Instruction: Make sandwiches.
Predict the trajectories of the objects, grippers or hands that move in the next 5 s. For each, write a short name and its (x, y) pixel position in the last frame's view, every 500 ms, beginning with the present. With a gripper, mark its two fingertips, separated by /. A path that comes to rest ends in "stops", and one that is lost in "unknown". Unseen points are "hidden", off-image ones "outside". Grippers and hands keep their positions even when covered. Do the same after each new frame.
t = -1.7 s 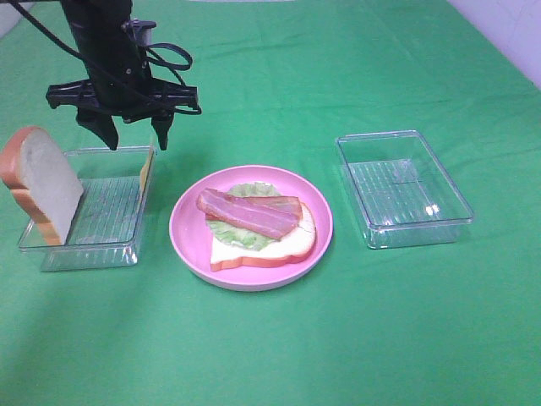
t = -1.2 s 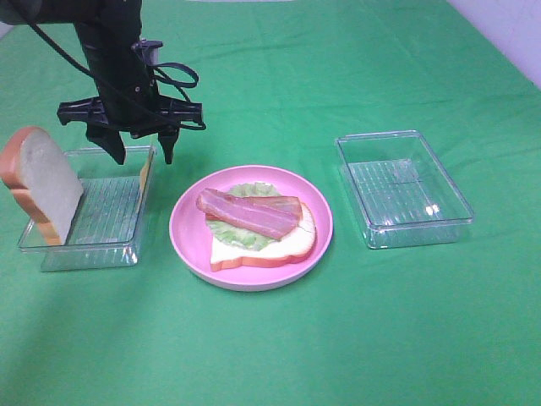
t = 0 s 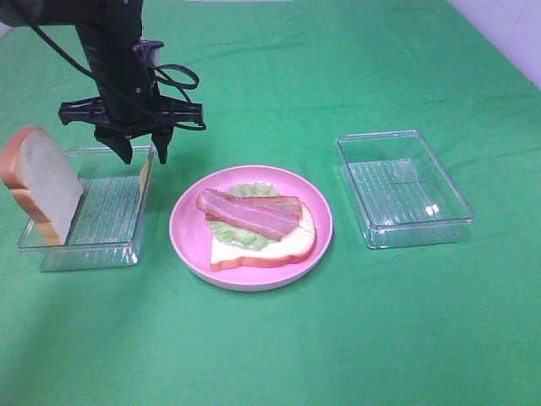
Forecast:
yellow cheese slice: (146, 174) (146, 174) (150, 145) (159, 115) (234, 109) (244, 144) (255, 178) (262, 207) (258, 217) stops
black robot gripper: (128, 164)/(163, 164) (132, 169)/(158, 169) (141, 134)/(156, 135) (154, 100)/(160, 101) (234, 99)/(241, 92) (237, 133)/(244, 129) (241, 168)/(247, 166) (239, 189)/(253, 189) (217, 155)/(272, 160) (152, 88)/(215, 89) (68, 87)/(126, 86)

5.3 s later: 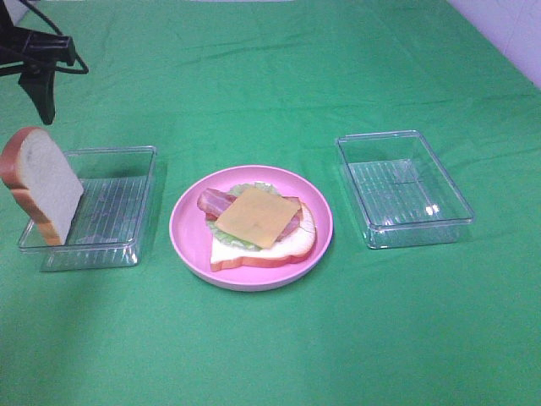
white bread slice: (42, 184) (42, 184) (48, 177) (66, 162) (203, 134) (255, 175) (272, 196) (273, 204) (266, 209) stops
black robot gripper: (0, 125)/(48, 124) (0, 177)/(65, 177) (13, 172)/(63, 175) (38, 153)/(67, 156) (170, 135)/(197, 131) (224, 181)/(249, 173) (242, 207)/(271, 194) (237, 223)/(275, 203) (207, 232)/(246, 205) (108, 180)/(154, 163) (17, 125)/(74, 119)

